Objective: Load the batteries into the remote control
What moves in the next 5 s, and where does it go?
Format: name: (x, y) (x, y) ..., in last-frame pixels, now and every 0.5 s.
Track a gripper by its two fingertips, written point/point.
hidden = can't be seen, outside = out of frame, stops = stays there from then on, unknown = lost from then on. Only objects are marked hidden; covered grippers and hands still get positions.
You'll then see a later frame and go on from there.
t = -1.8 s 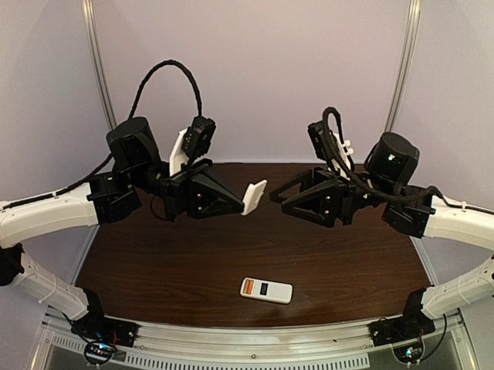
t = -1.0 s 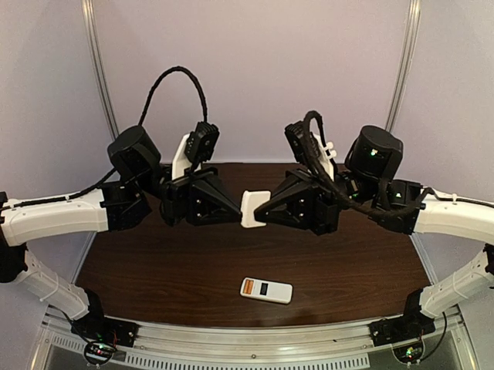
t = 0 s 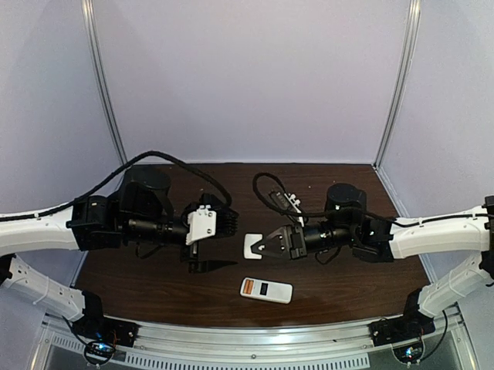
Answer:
white battery cover: (253, 246) (251, 246) (250, 250) (250, 251) (251, 264) (251, 279) (252, 285) stops
robot's left gripper: (236, 214)/(236, 261) (247, 235)/(242, 274) (250, 232)/(247, 267) (255, 240)/(252, 265) (249, 254)/(244, 275) (252, 280)/(246, 297) (252, 280)/(248, 295) stops
robot's right gripper: (252, 248)/(252, 248) (249, 248)/(249, 248) (249, 252)/(249, 252) (249, 252)/(249, 252) (266, 251)/(268, 254) (286, 266)/(288, 267) (298, 259)/(299, 261) (300, 261)/(302, 262) stops

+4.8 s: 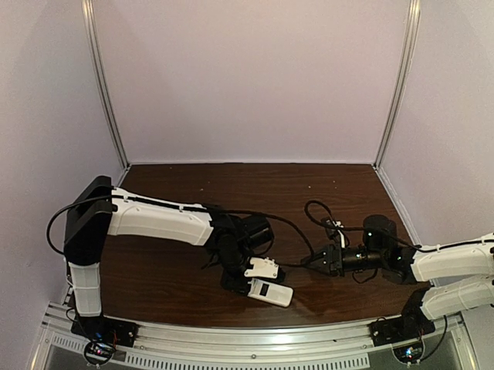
white battery cover: (254, 285) (254, 285) (254, 285) (253, 285) (253, 285) (252, 285) (251, 284) (250, 282) (249, 278) (241, 276) (238, 276)
white remote control: (267, 291) (267, 291) (267, 291) (266, 291) (264, 290) (264, 290) (263, 288) (262, 286) (263, 283) stops
robot's left gripper: (248, 279)/(245, 294) (250, 278)/(247, 293) (249, 280)/(246, 295) (248, 280)/(245, 295) (246, 279)/(244, 294) (246, 279)/(243, 294) (245, 278)/(242, 293) (245, 272)/(241, 289) (244, 267)/(240, 287) (230, 248)/(232, 280) (229, 259)/(234, 290)
robot's right gripper: (301, 262)/(303, 264) (307, 277)/(311, 280) (300, 296)/(305, 299) (287, 292)/(291, 295) (284, 291)/(288, 293) (284, 291)/(287, 293) (283, 291)/(286, 293) (283, 289)/(285, 291) (283, 286)/(286, 287) (286, 284)/(290, 286) (286, 281)/(290, 283)

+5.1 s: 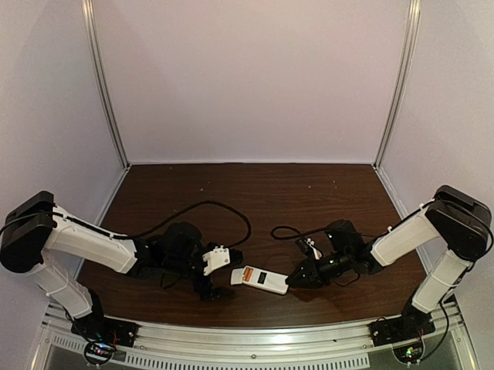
white battery cover: (238, 276) (237, 277) (237, 277) (237, 277) (243, 267) (251, 254) (258, 244) (260, 246) (259, 244) (259, 236) (258, 233)
robot's left gripper: (230, 261)/(234, 292) (230, 259)/(232, 286) (234, 265)/(233, 289) (238, 266)/(235, 287) (241, 269)/(238, 283) (242, 246)/(241, 262) (260, 237)/(261, 255) (263, 239)/(263, 258) (263, 235)/(263, 259) (244, 213)/(249, 256) (252, 220)/(251, 258)
robot's right gripper: (286, 281)/(290, 283) (286, 278)/(290, 280) (287, 277)/(290, 279) (288, 278)/(291, 279) (288, 278)/(292, 279) (286, 244)/(291, 247) (271, 249)/(275, 253) (263, 247)/(267, 251) (260, 245)/(261, 245) (260, 237)/(260, 237) (260, 229)/(260, 229)

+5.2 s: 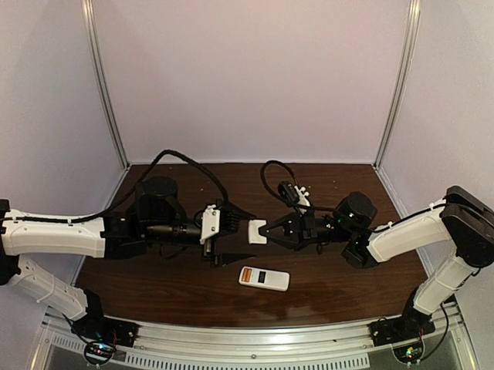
white battery cover: (258, 232) (258, 232) (258, 233) (255, 234) (236, 238) (229, 250) (229, 269) (234, 275) (241, 276) (245, 278) (246, 279)
robot's left gripper: (255, 219)/(255, 256) (255, 221)/(256, 248) (255, 219)/(256, 246) (254, 222)/(255, 245) (231, 228)/(233, 248) (227, 240)/(229, 259) (226, 259)/(227, 276) (233, 267)/(235, 283) (238, 268)/(243, 283) (241, 272)/(245, 286) (243, 272)/(247, 287)
robot's right gripper: (259, 231)/(259, 231) (259, 231)/(259, 231) (260, 232)/(259, 232) (269, 231)/(264, 239) (283, 284)/(288, 286) (280, 294)/(286, 296) (281, 282)/(287, 284) (284, 264)/(292, 266) (286, 267)/(295, 268) (283, 266)/(292, 268) (282, 267)/(290, 268)

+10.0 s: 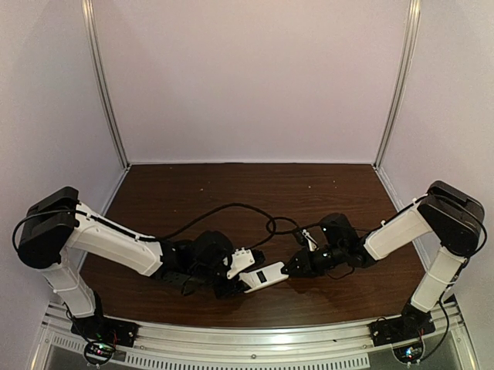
robot's left gripper: (243, 272)/(248, 286) (243, 271)/(248, 286) (243, 269)/(249, 284) (243, 271)/(248, 285) (241, 272)/(248, 288) (240, 270)/(248, 289) (234, 263)/(246, 291) (207, 248)/(229, 265) (220, 271)/(235, 276) (231, 274)/(242, 276) (232, 275)/(241, 277)
robot's right gripper: (281, 272)/(285, 273) (281, 272)/(285, 273) (281, 272)/(285, 273) (281, 272)/(285, 273) (280, 272)/(284, 273) (279, 273)/(283, 274) (277, 274)/(283, 275) (279, 276)/(284, 278) (280, 282)/(286, 284) (286, 274)/(293, 276) (282, 273)/(288, 275)

